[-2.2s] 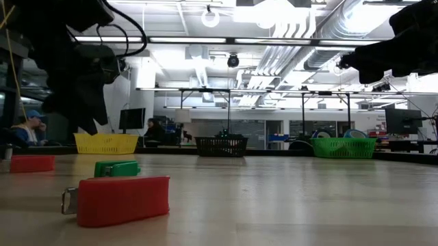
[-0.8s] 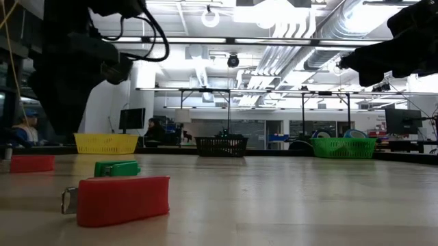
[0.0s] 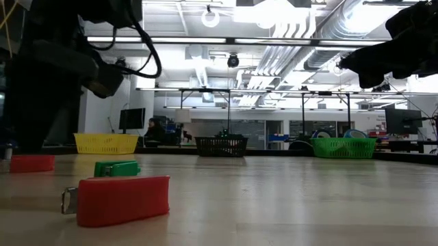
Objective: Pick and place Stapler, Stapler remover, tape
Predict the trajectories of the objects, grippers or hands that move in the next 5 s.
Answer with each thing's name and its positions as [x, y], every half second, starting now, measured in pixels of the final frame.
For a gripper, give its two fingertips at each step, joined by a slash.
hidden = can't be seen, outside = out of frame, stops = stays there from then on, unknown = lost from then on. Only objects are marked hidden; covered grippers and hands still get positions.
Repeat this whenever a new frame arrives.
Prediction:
red stapler: [31, 163] [31, 163] [31, 163] [31, 163] [31, 163] [33, 163] [36, 163] [48, 159] [97, 137] [123, 119] [123, 118]
robot's left gripper: [24, 145]/[29, 146] [30, 145]/[35, 147] [12, 162]/[12, 168] [18, 164]/[18, 170] [23, 164]/[27, 170] [27, 165]/[29, 170] [28, 166]/[29, 169] [32, 166]/[33, 169] [84, 149]/[88, 151] [121, 115]/[126, 117] [116, 115]/[122, 117]

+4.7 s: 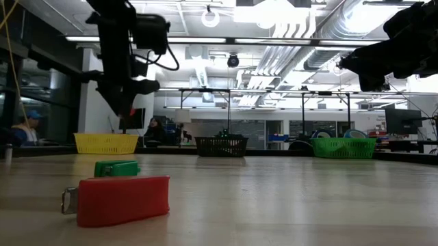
red stapler: [127, 113] [120, 121] [118, 129] hidden hidden hidden hidden hidden hidden hidden hidden
robot's left gripper: [119, 113]/[125, 115] [116, 118]/[121, 119] [116, 128]/[121, 130] [113, 132]/[122, 134] [115, 128]/[126, 130] [131, 106]/[142, 107] [119, 97]/[135, 96] [130, 112]/[152, 105] [139, 144]/[167, 139] [123, 143]/[154, 142] [110, 148]/[143, 149]

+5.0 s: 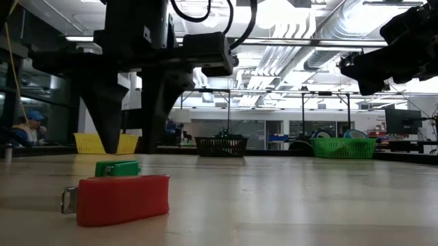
green stapler: [117, 170] [117, 170] [117, 170] [118, 170] [123, 170] [131, 169] [116, 139] [131, 113] [126, 118] [121, 123] hidden
robot's left gripper: [110, 148]/[143, 149] [99, 167]/[134, 170] [95, 173]/[131, 177] [96, 173]/[132, 177] [101, 173]/[126, 176] [116, 172]/[127, 173] [107, 139]/[114, 142] [128, 109]/[132, 113] [117, 111]/[120, 114] [114, 124]/[118, 126] [108, 133]/[112, 135]

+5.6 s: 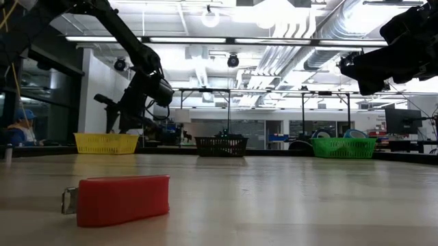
robot's left gripper: [105, 131]/[114, 136] [111, 123]/[120, 129] [123, 112]/[132, 116] [135, 107]/[146, 111] [141, 99]/[157, 99] [145, 93]/[162, 87] [145, 123]/[162, 116] [162, 140]/[181, 128] [146, 147]/[177, 114] [144, 158]/[170, 128] [125, 200]/[147, 187]

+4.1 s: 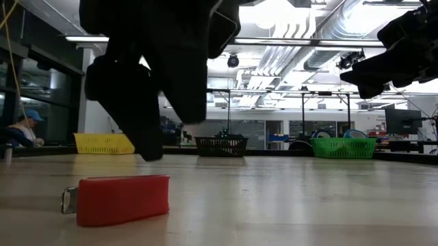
red stapler: [119, 200] [119, 200] [119, 200] [119, 200] [119, 198] [119, 197] [131, 194] [157, 184] [162, 151] [153, 113] [139, 106]
robot's left gripper: [149, 150]/[181, 113] [145, 158]/[171, 128] [122, 210]/[142, 204] [87, 232]/[89, 240] [55, 242]/outside [61, 236]/outside [87, 229]/[85, 236] [155, 197]/[161, 201] [160, 143]/[166, 147] [149, 108]/[153, 113] [140, 99]/[144, 104]

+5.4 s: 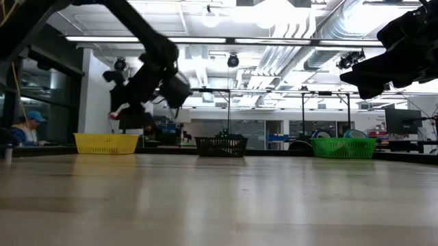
robot's left gripper: [112, 111]/[115, 116] [116, 136]/[120, 139] [121, 131]/[127, 134] [119, 115]/[130, 120] [126, 95]/[131, 85] [113, 37]/[96, 16] [104, 20]/outside [102, 14]/outside [90, 20]/outside [89, 29]/[50, 5] [100, 54]/[73, 39]

